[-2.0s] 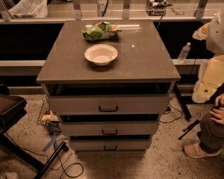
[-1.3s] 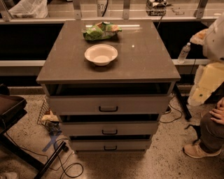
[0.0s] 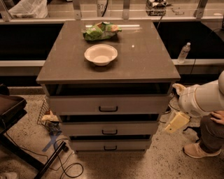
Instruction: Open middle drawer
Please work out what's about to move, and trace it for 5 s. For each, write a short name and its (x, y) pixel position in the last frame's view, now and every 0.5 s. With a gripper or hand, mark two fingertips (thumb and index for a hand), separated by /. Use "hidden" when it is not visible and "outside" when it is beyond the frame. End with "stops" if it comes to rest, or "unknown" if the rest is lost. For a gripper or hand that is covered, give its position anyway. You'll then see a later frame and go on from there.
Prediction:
robot gripper: (173, 85)/(167, 131) (172, 86)/(165, 133) (162, 96)/(154, 142) (151, 108)/(143, 151) (145, 116)/(138, 155) (141, 120)/(135, 157) (140, 119)/(134, 156) (138, 117)/(133, 152) (139, 117)/(134, 152) (141, 118)/(135, 152) (141, 116)/(134, 151)
human hand on the left: (220, 108)/(213, 110) (220, 108)/(213, 110) outside outside (219, 108)/(212, 110) (218, 107)/(210, 109) (216, 103)/(209, 103) (210, 96)/(200, 99) (211, 89)/(202, 93) (213, 88)/(205, 92) (213, 88)/(206, 93)

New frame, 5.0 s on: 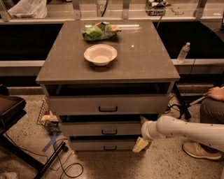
robot gripper: (141, 116)/(134, 151) (139, 116)/(133, 151) (136, 114)/(131, 149) (134, 117)/(131, 148) (133, 119)/(129, 142) (134, 119)/(130, 139) (134, 120)/(130, 136) (134, 120)/(130, 136) (134, 120)/(130, 136) (134, 120)/(130, 137) (134, 120)/(129, 138)
human hand on the left: (213, 88)/(206, 93) (219, 87)/(213, 90) outside outside outside outside outside outside outside outside outside

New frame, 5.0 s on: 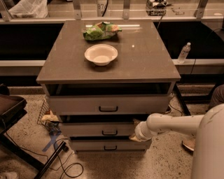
robot gripper: (134, 120)/(129, 138) (134, 117)/(131, 152) (132, 117)/(129, 146) (132, 121)/(129, 141) (132, 124)/(130, 137) (132, 125)/(131, 135) (132, 126)/(131, 135) (132, 126)/(131, 135) (132, 126)/(131, 135) (132, 126)/(130, 138) (133, 122)/(130, 147)

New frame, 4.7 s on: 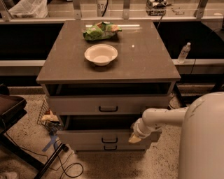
robot gripper: (132, 126)/(129, 141) (133, 120)/(131, 149) (133, 124)/(130, 153) (136, 128)/(134, 143) (137, 134)/(136, 144) (137, 135)/(135, 145) (132, 128)/(128, 135) (136, 117)/(127, 145) (135, 115)/(125, 151) (131, 121)/(125, 150) (129, 127)/(125, 145)

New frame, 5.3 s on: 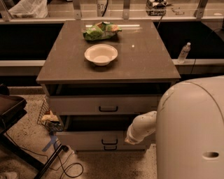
gray drawer with black handle: (109, 131) (109, 132) (109, 133) (109, 133) (109, 133) (109, 133) (109, 133) (109, 135) (109, 135) (109, 137) (109, 139)
robot gripper: (128, 130)/(125, 141) (129, 132)/(126, 141) (129, 133)/(126, 141) (129, 134)/(126, 141) (129, 134)/(126, 141) (129, 134)/(126, 141) (128, 134)/(126, 142) (127, 138)/(125, 145) (127, 139)/(126, 146) (127, 142)/(125, 148) (127, 146)/(126, 152)

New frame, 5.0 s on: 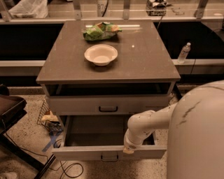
gray drawer with black handle: (109, 139) (109, 139) (109, 139) (109, 139) (109, 139) (109, 139) (109, 139) (109, 142) (109, 145) (109, 148) (109, 149)
robot gripper: (127, 146)/(126, 152) (126, 161)/(125, 165) (126, 176)/(125, 178) (128, 165)/(128, 170) (134, 146)/(134, 151) (137, 140)/(137, 144) (136, 142)/(136, 146) (135, 148)/(135, 152) (133, 157)/(133, 161) (131, 167)/(131, 172) (131, 170)/(131, 176)

